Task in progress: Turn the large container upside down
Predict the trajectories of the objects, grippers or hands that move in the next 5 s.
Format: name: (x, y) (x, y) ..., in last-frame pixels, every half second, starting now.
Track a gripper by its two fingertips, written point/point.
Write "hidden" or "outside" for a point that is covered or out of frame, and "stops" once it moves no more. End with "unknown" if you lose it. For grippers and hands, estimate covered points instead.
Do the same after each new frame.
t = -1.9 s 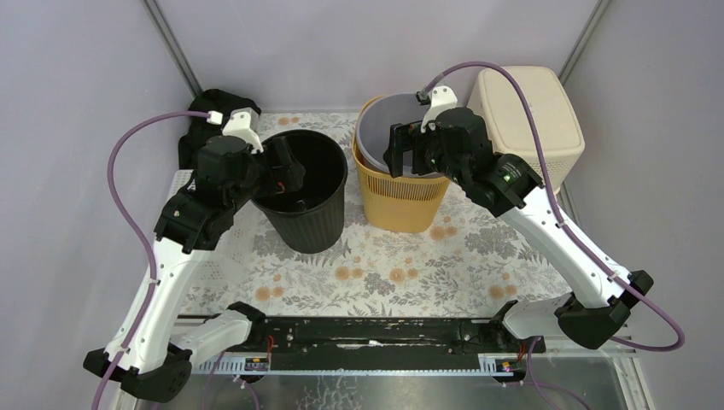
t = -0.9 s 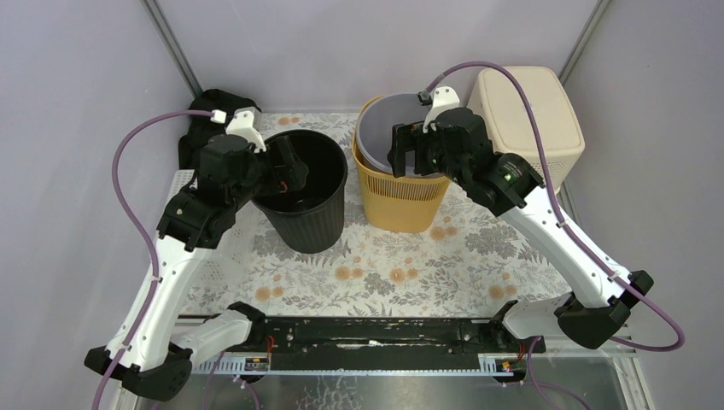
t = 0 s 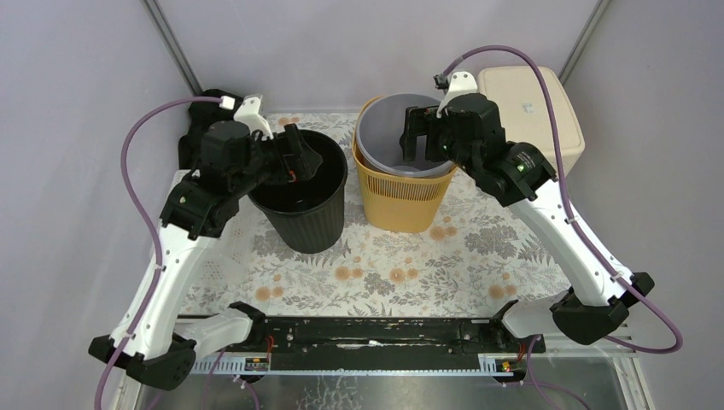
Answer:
robot's left gripper: (286, 160)/(319, 157) (282, 177)/(313, 171) stops

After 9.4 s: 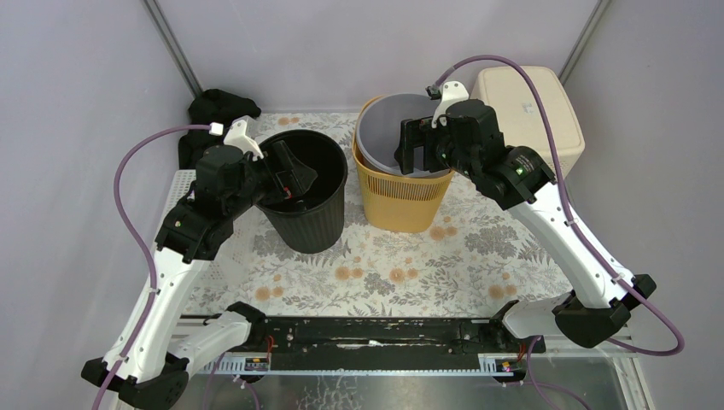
robot's left gripper: (284, 180)/(314, 172) (284, 180)/(314, 172) (284, 180)/(314, 172) (284, 181)/(314, 173) (284, 181)/(315, 173) (297, 169)/(326, 161) (334, 145)/(362, 137) (363, 153)/(392, 147) (359, 152)/(388, 145) (354, 156)/(384, 150) (355, 157)/(385, 151)
robot's right gripper: (397, 154)/(432, 146) (397, 154)/(432, 146) (397, 154)/(432, 146) (397, 154)/(432, 146) (396, 155)/(431, 146) (391, 144)/(427, 136) (426, 93)/(459, 94) (455, 91)/(478, 98) (461, 100)/(478, 107) (457, 111)/(472, 117) (459, 108)/(474, 114)

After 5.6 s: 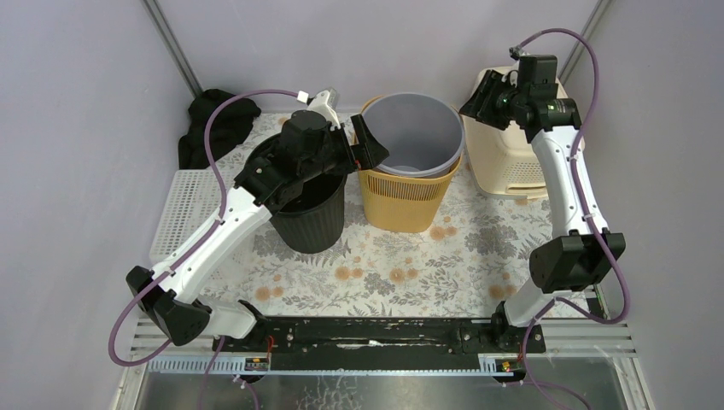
robot's left gripper: (356, 156)/(386, 150) (356, 157)/(386, 150) (356, 157)/(386, 150) (356, 157)/(386, 150) (356, 157)/(386, 151) (357, 157)/(387, 151) (355, 146)/(385, 140) (362, 123)/(392, 118) (362, 132)/(393, 130) stops
robot's right gripper: (460, 111)/(476, 117) (458, 114)/(473, 121) (456, 108)/(471, 115) (457, 117)/(471, 124) (463, 122)/(477, 129) (472, 134)/(486, 140) (477, 138)/(497, 145) (483, 109)/(494, 113) (473, 121)/(484, 125) (463, 123)/(474, 126) (466, 128)/(476, 129)

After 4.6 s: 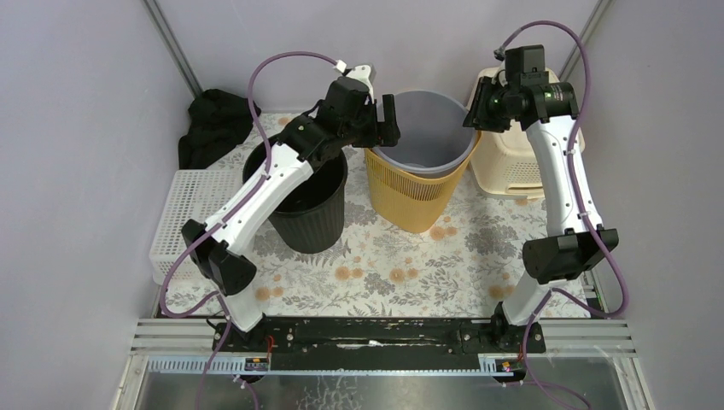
grey plastic bucket: (421, 149) (421, 149) (421, 149) (424, 140) (427, 118) (435, 86) (439, 77) (433, 87) (429, 112) (425, 143) (420, 171)
yellow slotted basket: (419, 164) (419, 164) (419, 164) (419, 161) (416, 156) (416, 152) (416, 151) (417, 151) (419, 149) stops
robot's left gripper: (363, 132)/(394, 131) (364, 131)/(390, 132) (369, 130)/(373, 130) (369, 124)/(374, 124) (369, 103)/(374, 102) (369, 81)/(374, 81) (365, 73)/(369, 74) (352, 94)/(355, 95) (346, 120)/(348, 121) (344, 155)/(345, 156) (344, 185)/(345, 186)
robot's right gripper: (464, 124)/(475, 126) (466, 131)/(475, 132) (473, 134)/(473, 134) (475, 128)/(475, 128) (483, 110)/(483, 110) (500, 88)/(500, 88) (508, 77)/(508, 77) (506, 86)/(506, 86) (503, 108)/(503, 108) (497, 144)/(497, 144) (492, 167)/(492, 167)

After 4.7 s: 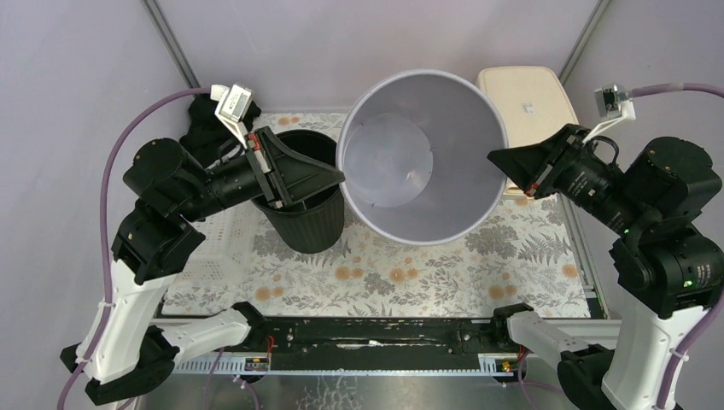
grey plastic bucket: (421, 157) (418, 184) (417, 194) (417, 190) (415, 200) (420, 213) (429, 218) (442, 218) (449, 201) (449, 196) (455, 199)
yellow slotted basket: (421, 146) (421, 144) (421, 144) (421, 142) (421, 142) (421, 140) (421, 140) (423, 137) (432, 126) stops
robot's left gripper: (341, 167)/(342, 168) (343, 200)/(344, 201) (345, 211)/(346, 211) (346, 200)/(347, 200) (349, 210)/(350, 210) (357, 225)/(359, 225) (371, 229)/(373, 228) (389, 203)/(392, 202) (397, 181)/(400, 180) (398, 174)/(400, 173) (403, 186)/(411, 185)
robot's right gripper: (494, 152)/(494, 152) (488, 179)/(488, 179) (484, 185)/(484, 185) (484, 184)/(484, 184) (477, 192)/(477, 192) (472, 208)/(472, 208) (477, 212)/(477, 212) (493, 205)/(493, 205) (499, 190)/(499, 190) (499, 184)/(499, 184) (509, 190)/(510, 190)

